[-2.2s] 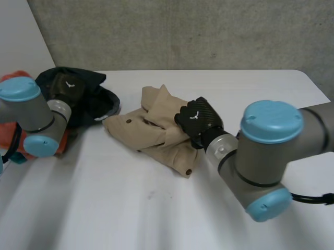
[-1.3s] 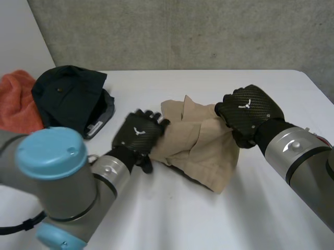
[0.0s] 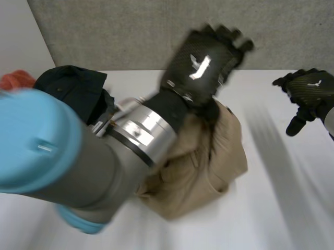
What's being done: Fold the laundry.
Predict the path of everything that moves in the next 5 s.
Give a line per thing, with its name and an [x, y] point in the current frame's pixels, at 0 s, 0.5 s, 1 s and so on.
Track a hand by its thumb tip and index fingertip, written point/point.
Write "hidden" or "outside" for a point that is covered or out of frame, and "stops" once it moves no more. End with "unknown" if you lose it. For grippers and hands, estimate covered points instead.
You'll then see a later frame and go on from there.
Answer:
khaki shorts: [183, 159] [167, 159] [173, 168] [178, 165] [191, 157] [204, 150] [204, 144] [197, 139] [189, 134] [188, 139] [188, 141]
left robot hand: [213, 119]/[249, 45] [163, 101]/[183, 38] [128, 98]/[148, 42] [87, 101]/[107, 53] [110, 126]/[129, 80] [132, 151]/[150, 107] [139, 140]/[154, 103] [134, 105]/[145, 78] [130, 70]/[136, 54] [132, 110]/[145, 68] [122, 193]/[139, 148]
right robot hand: [291, 132]/[275, 83] [238, 149]/[222, 109] [215, 140]/[200, 111] [209, 134]/[182, 87] [210, 123]/[183, 83] [211, 111]/[185, 79] [219, 98]/[197, 70] [232, 83]/[217, 59] [244, 69]/[236, 48] [250, 112]/[229, 71] [257, 164]/[234, 132]

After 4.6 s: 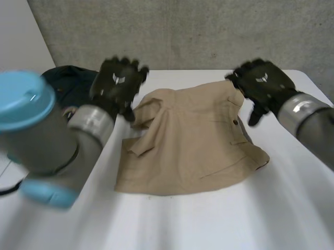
khaki shorts: [188, 141] [188, 141] [190, 139] [192, 137] [193, 132] [192, 116] [194, 109] [187, 173] [182, 176] stops
left robot hand: [130, 119]/[145, 70] [120, 211]/[138, 167] [116, 190]/[132, 154] [112, 168]/[126, 142] [112, 148]/[123, 128] [122, 132]/[131, 114] [128, 136]/[137, 120] [111, 237]/[139, 202] [137, 130]/[158, 103] [135, 135]/[148, 117] [126, 141]/[140, 121]
right robot hand: [252, 123]/[228, 77] [258, 174]/[236, 146] [267, 158]/[247, 133] [275, 141]/[258, 120] [278, 126]/[263, 108] [258, 119]/[245, 102] [241, 130]/[230, 114] [267, 201]/[246, 185] [259, 194]/[240, 177] [258, 190]/[240, 173] [258, 189]/[240, 171]

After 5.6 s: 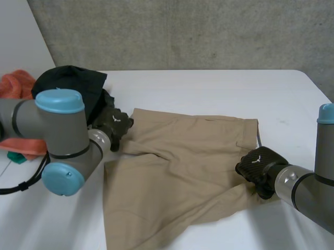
khaki shorts: [178, 177] [180, 173] [182, 169] [186, 163] [195, 151] [195, 124] [194, 129] [195, 133] [199, 136] [202, 138] [203, 140]
left robot hand: [115, 149]/[131, 123] [117, 183]/[132, 158] [119, 217]/[132, 193] [121, 230]/[134, 207] [128, 158]/[137, 138] [138, 106]/[145, 87] [136, 123]/[147, 86] [140, 123]/[153, 78] [149, 112]/[162, 65] [157, 102]/[170, 53] [168, 122]/[180, 80]
right robot hand: [257, 190]/[239, 171] [258, 181]/[243, 162] [259, 172]/[247, 154] [260, 162]/[250, 144] [262, 146]/[251, 129] [250, 118]/[240, 98] [254, 146]/[241, 115] [250, 148]/[236, 109] [241, 134]/[227, 89] [231, 120]/[217, 69] [230, 133]/[215, 87]

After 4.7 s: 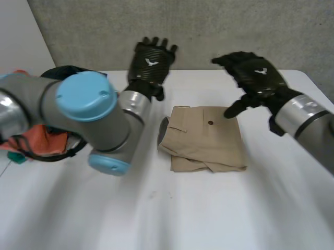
khaki shorts: [204, 140] [203, 141] [202, 142] [202, 141] [210, 135] [266, 109] [303, 103] [309, 105] stops
dark navy shorts: [73, 102] [73, 102] [73, 102] [73, 102] [73, 102] [73, 102] [73, 102] [73, 102] [86, 100] [119, 95] [145, 110]
left robot hand: [160, 97]/[174, 48] [173, 139]/[184, 101] [179, 151]/[194, 112] [180, 160]/[204, 111] [178, 161]/[202, 110] [177, 161]/[201, 109] [178, 159]/[202, 107] [128, 118]/[145, 70] [92, 80]/[101, 43] [126, 85]/[135, 63] [137, 115]/[147, 92]
right robot hand: [228, 115]/[213, 61] [231, 146]/[216, 105] [236, 153]/[220, 114] [234, 170]/[225, 132] [234, 149]/[229, 132] [289, 114]/[290, 98] outside outside [264, 129]/[246, 81] [278, 140]/[266, 91] [264, 144]/[251, 105]

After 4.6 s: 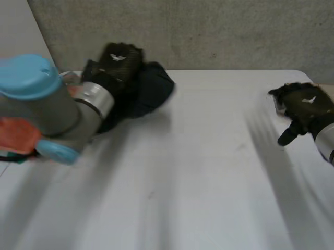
dark navy shorts: [125, 94] [150, 115] [175, 135] [176, 131] [177, 113] [178, 107] [179, 113] [181, 121] [184, 131] [185, 133] [187, 139]
left robot hand: [133, 86]/[142, 67] [138, 122]/[148, 98] [142, 159]/[153, 130] [150, 142]/[159, 116] [129, 101]/[139, 77] [126, 99]/[137, 75] [143, 125]/[153, 103] [147, 147]/[156, 124] [122, 160]/[131, 127] [123, 166]/[132, 147] [120, 160]/[132, 141]
right robot hand: [281, 142]/[270, 93] [259, 145]/[246, 108] [237, 147]/[223, 122] [241, 145]/[234, 117] [261, 95]/[246, 74] [264, 85]/[247, 64] [246, 113]/[234, 93] [237, 140]/[227, 122] [244, 159]/[234, 142] [244, 159]/[233, 141] [253, 151]/[242, 133]

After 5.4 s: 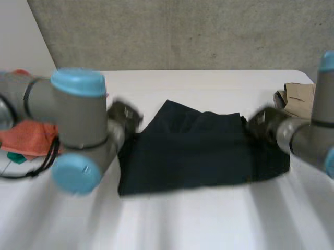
dark navy shorts: [198, 151] [190, 39] [184, 116] [192, 119] [191, 116] [192, 132] [198, 160] [201, 161] [201, 160] stops
left robot hand: [130, 140]/[139, 124] [126, 35]/[133, 18] [134, 147]/[143, 130] [134, 130]/[144, 108] [134, 124]/[145, 103] [134, 144]/[145, 124] [133, 172]/[146, 154] [136, 166]/[148, 148] [134, 164]/[147, 146] [124, 176]/[138, 154] [129, 195]/[142, 173]
right robot hand: [256, 142]/[247, 127] [245, 42]/[233, 21] [231, 133]/[219, 116] [250, 156]/[237, 120] [243, 153]/[233, 129] [248, 159]/[235, 140] [258, 178]/[241, 159] [266, 197]/[245, 169] [283, 200]/[257, 167] [271, 183]/[250, 164] [269, 182]/[250, 161]

